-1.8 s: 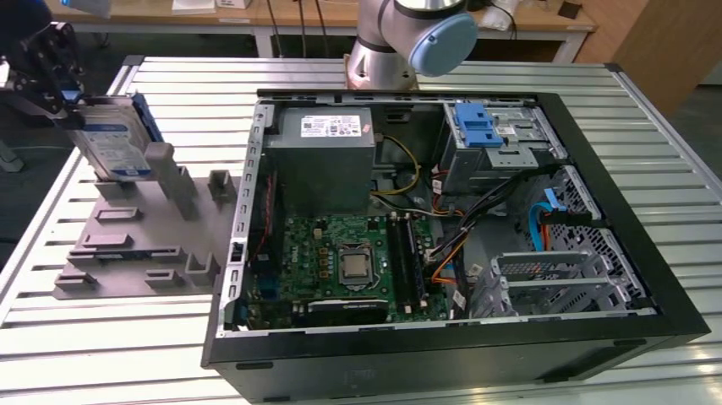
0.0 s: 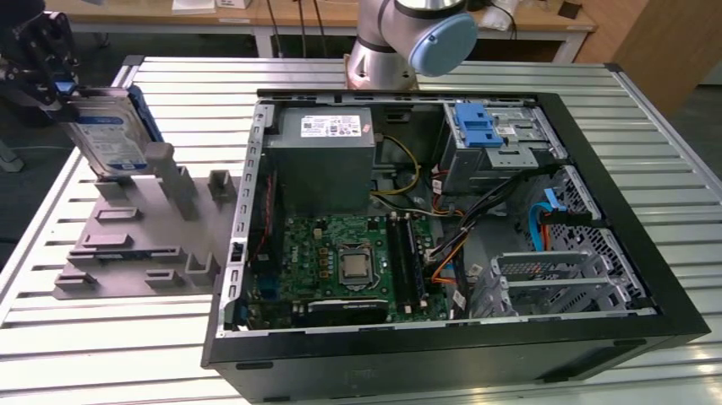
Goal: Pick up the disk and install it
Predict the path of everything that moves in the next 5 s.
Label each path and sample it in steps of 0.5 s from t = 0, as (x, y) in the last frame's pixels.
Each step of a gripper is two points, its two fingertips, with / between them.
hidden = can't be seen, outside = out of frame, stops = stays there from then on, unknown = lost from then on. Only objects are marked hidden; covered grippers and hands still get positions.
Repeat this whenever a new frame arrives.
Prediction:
hard drive in blue caddy: (109, 130) (108, 128) (106, 126) (105, 124) (104, 122) (103, 120) (101, 117) (100, 115) (97, 110) (92, 104) (91, 101)
gripper: (80, 108)/(72, 121) (79, 106)/(70, 119) (77, 103)/(68, 117) (76, 101)/(67, 115) (74, 99)/(65, 112) (73, 96)/(63, 110) (71, 93)/(61, 107) (69, 90)/(59, 104) (67, 88)/(58, 102) (61, 79)/(51, 92) (60, 76)/(49, 90)

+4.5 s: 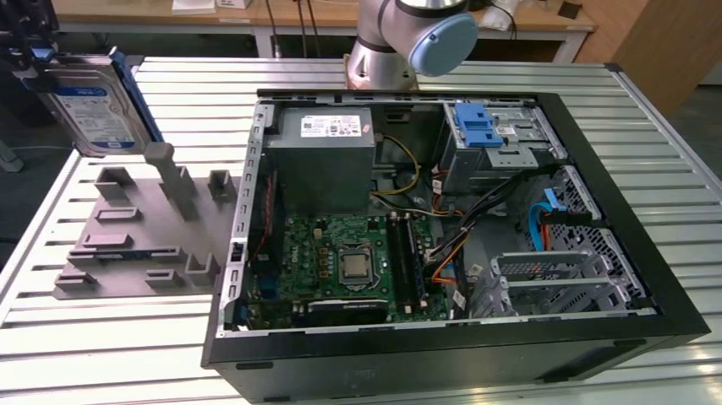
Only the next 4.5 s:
hard drive in blue caddy: (92, 104) (91, 101) (90, 98) (88, 96) (87, 93) (85, 91) stops
gripper: (61, 79)/(51, 92) (60, 76)/(49, 90) (58, 73)/(47, 87) (56, 71)/(46, 85) (54, 68)/(44, 82) (52, 65)/(42, 79) (51, 64)/(41, 78) stops

